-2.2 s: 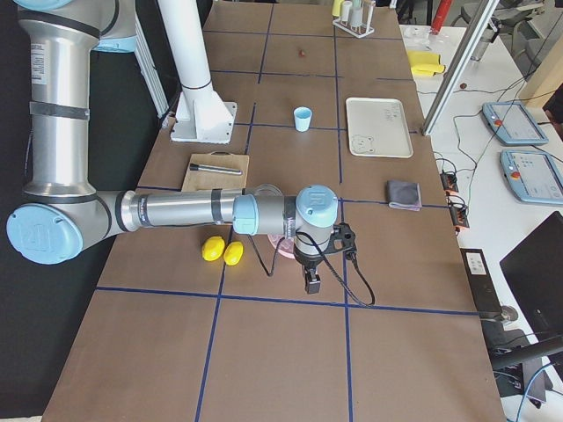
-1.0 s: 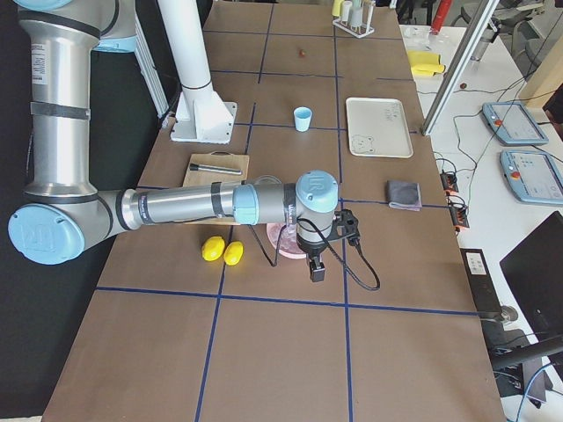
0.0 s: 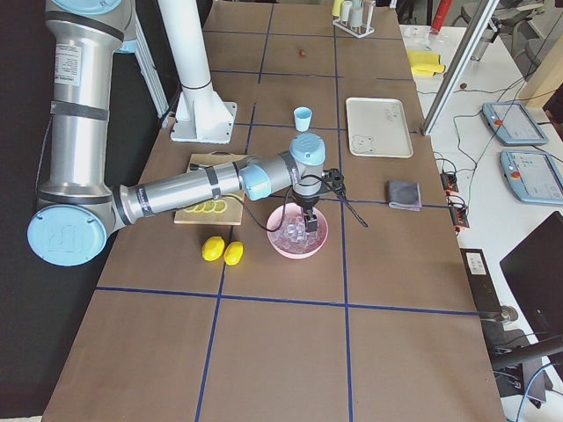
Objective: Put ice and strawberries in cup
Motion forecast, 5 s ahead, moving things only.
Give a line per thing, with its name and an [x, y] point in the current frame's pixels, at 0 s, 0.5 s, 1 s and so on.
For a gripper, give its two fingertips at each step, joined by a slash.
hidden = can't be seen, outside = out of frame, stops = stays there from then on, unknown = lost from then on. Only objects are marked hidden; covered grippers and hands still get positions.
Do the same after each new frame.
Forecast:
clear ice cube: [291, 236] [291, 236] [291, 236] [291, 236] [290, 234] [295, 223] [302, 207] [309, 187] [317, 147] [315, 126] [310, 111]
robot's right gripper: [301, 206]/[309, 230] [298, 208]/[303, 231] [288, 213]/[292, 235] [287, 218]/[291, 238] [287, 220]/[291, 238] [288, 227]/[289, 234] [298, 213]/[300, 220] [309, 179]/[310, 186] [315, 145]/[317, 152] [311, 108]/[311, 114] [310, 94]/[311, 99]

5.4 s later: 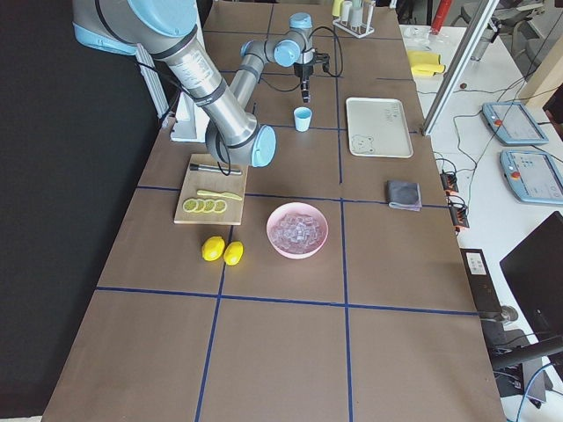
robot's right gripper: [306, 98]/[306, 102] [303, 105]/[303, 109] [301, 105]/[301, 112] [301, 100]/[301, 112] [306, 97]/[306, 110] [313, 106]/[317, 121] [313, 133]/[321, 149] [303, 168]/[315, 187] [288, 194]/[304, 212] [285, 210]/[306, 225] [289, 219]/[310, 233]

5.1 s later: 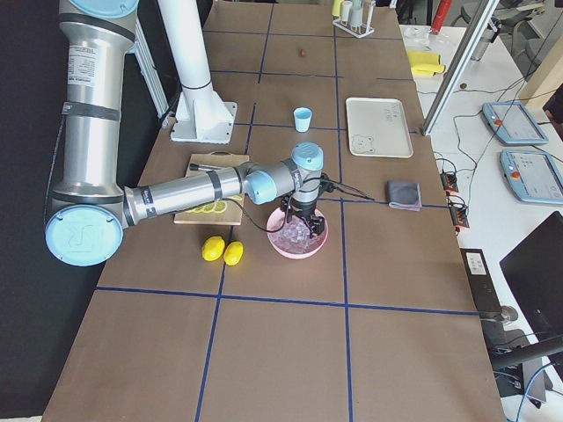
clear ice cube: [305, 234] [305, 234] [305, 234] [305, 234] [305, 234] [308, 231] [316, 207] [326, 163] [322, 126] [309, 100] [305, 96]
robot's right gripper: [289, 221]/[311, 235] [293, 225]/[312, 239] [294, 226]/[312, 239] [292, 229]/[309, 242] [298, 234]/[303, 238] [301, 232]/[306, 235] [312, 214]/[316, 218] [327, 173]/[329, 178] [319, 122]/[320, 127] [307, 98]/[308, 103] [305, 95]/[306, 99]

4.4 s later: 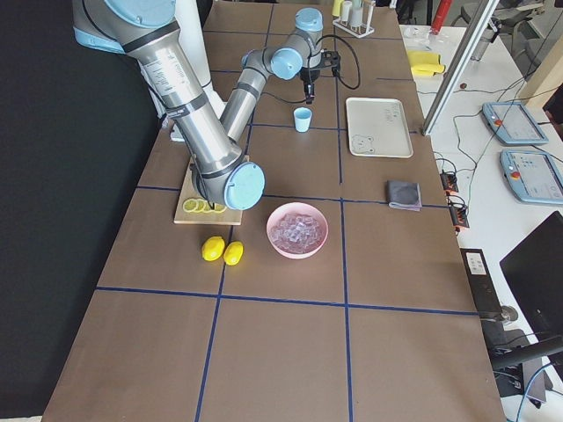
clear ice cube: [310, 101] [306, 96] [304, 101] [303, 107] [302, 110] hidden hidden hidden hidden hidden hidden
robot's right gripper: [309, 101]/[310, 106] [305, 95]/[305, 98] [304, 100]/[304, 103] [301, 106]/[301, 109] [301, 100]/[302, 112] [307, 95]/[309, 108] [311, 110]/[317, 125] [312, 150]/[324, 167] [302, 190]/[316, 209] [302, 212]/[314, 232] [300, 213]/[311, 233]

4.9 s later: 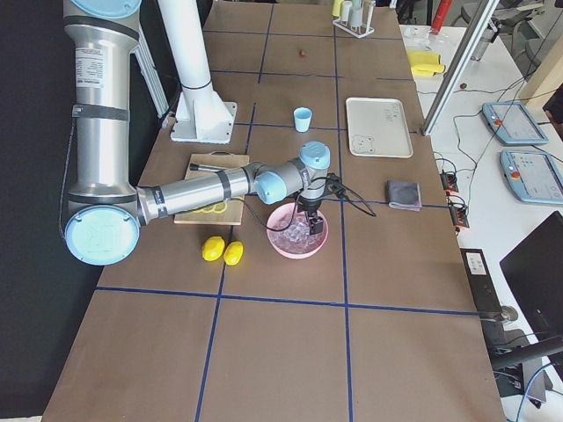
clear ice cube: [309, 232] [309, 232] [309, 232] [309, 232] [314, 227] [320, 222] [321, 201] [318, 163] [314, 126] [310, 110] [307, 102]
robot's right gripper: [300, 213]/[312, 234] [295, 212]/[307, 232] [295, 216]/[305, 235] [296, 218]/[305, 235] [299, 223]/[303, 230] [306, 217]/[310, 224] [321, 211]/[325, 219] [328, 175]/[330, 182] [317, 128]/[318, 134] [307, 100]/[307, 106] [307, 100]/[307, 105]

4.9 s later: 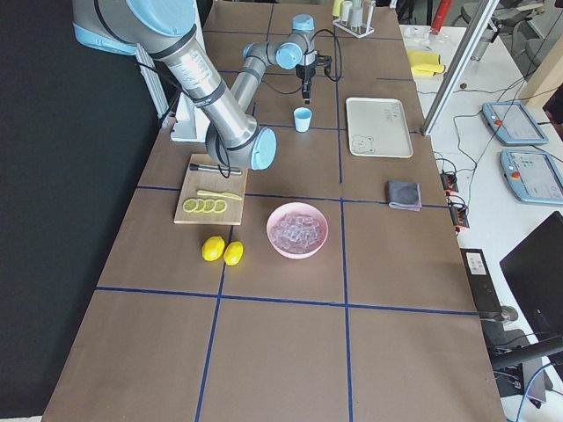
robot's left gripper: outside outside outside outside outside outside outside outside outside [312, 5]/[308, 13] [304, 28]/[301, 37]
robot's right gripper: [307, 99]/[307, 104] [307, 103]/[306, 108] [306, 100]/[305, 109] [310, 96]/[309, 110] [331, 107]/[334, 122] [342, 149]/[352, 167] [322, 220]/[335, 244] [286, 265]/[289, 297] [284, 268]/[284, 300] stops

